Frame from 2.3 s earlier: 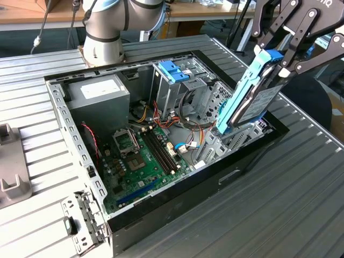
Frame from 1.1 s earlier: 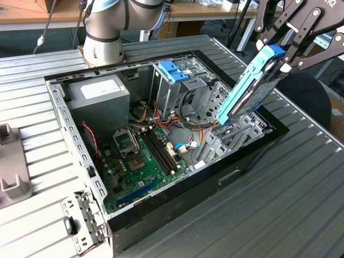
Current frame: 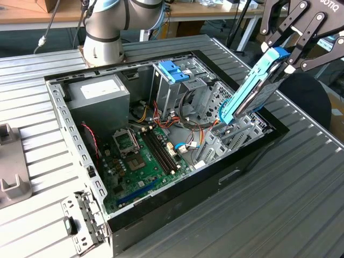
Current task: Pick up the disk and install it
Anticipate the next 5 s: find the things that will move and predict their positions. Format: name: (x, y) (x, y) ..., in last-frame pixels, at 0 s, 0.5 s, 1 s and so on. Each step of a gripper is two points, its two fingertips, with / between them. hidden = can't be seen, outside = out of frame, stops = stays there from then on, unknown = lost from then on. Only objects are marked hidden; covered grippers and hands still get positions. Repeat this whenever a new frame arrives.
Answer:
hard disk in blue caddy: (255, 87) (256, 88) (257, 89) (257, 90) (258, 91) (258, 92) (259, 93) (259, 94) stops
gripper: (263, 67)/(275, 78) (264, 68)/(276, 79) (264, 70)/(276, 81) (265, 71)/(276, 82) (265, 72)/(276, 83) (265, 73)/(276, 84) (265, 74)/(276, 85) (266, 75)/(277, 86) (266, 77)/(277, 87) stops

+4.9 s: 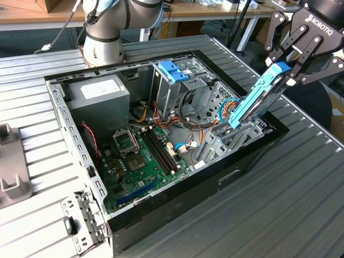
hard disk in blue caddy: (260, 96) (260, 96) (260, 97) (260, 98) (258, 98) (256, 99) (252, 100) (249, 102) (247, 102) (245, 103) (243, 104)
gripper: (267, 78)/(277, 88) (267, 79)/(278, 89) (266, 81)/(277, 91) (265, 82)/(275, 92) (265, 82)/(275, 92) (262, 82)/(273, 93) (258, 84)/(268, 94) (256, 84)/(267, 95) (254, 86)/(264, 96) (252, 86)/(262, 97) (249, 87)/(259, 97)

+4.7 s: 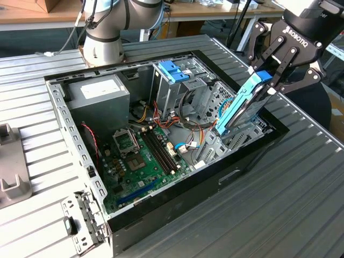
hard disk in blue caddy: (244, 103) (242, 105) (240, 107) (239, 109) (237, 111) (236, 114) (235, 115) (234, 117) (231, 121) (228, 125) (225, 130)
gripper: (251, 86)/(261, 97) (248, 87)/(258, 98) (247, 89)/(256, 100) (245, 92)/(254, 102) (244, 95)/(253, 105) (242, 97)/(251, 107) (241, 99)/(250, 109) (240, 101)/(249, 111) (239, 102)/(248, 112) (238, 104)/(247, 114) (238, 105)/(246, 115)

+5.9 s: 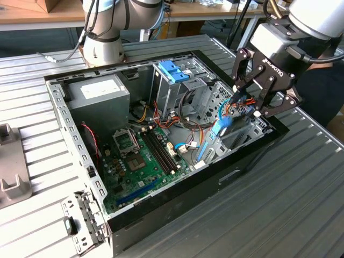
gripper: (236, 103)/(248, 116) (236, 102)/(249, 117) (236, 101)/(248, 116) (236, 104)/(243, 112) (241, 110)/(241, 110) (241, 113)/(241, 113) (238, 117)/(238, 117) (235, 119)/(235, 119) (232, 121)/(232, 121) (231, 122)/(231, 122) (233, 120)/(233, 120)

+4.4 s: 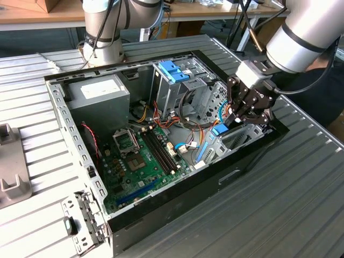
gripper: (231, 122)/(231, 122) (233, 120)/(233, 120) (235, 118)/(235, 118) (237, 116)/(238, 116) (241, 112)/(241, 112) (245, 108)/(245, 108) (250, 103)/(250, 103) (253, 99)/(253, 99) (254, 97)/(254, 97) (256, 94)/(256, 94) (259, 91)/(259, 91)

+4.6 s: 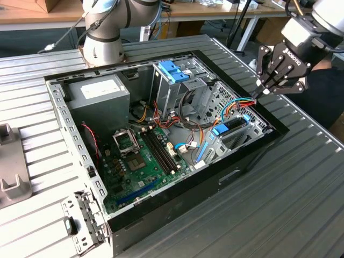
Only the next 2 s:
gripper: (257, 94)/(257, 94) (259, 91)/(259, 91) (260, 91)/(260, 91) (263, 95)/(263, 95) (264, 96)/(264, 96)

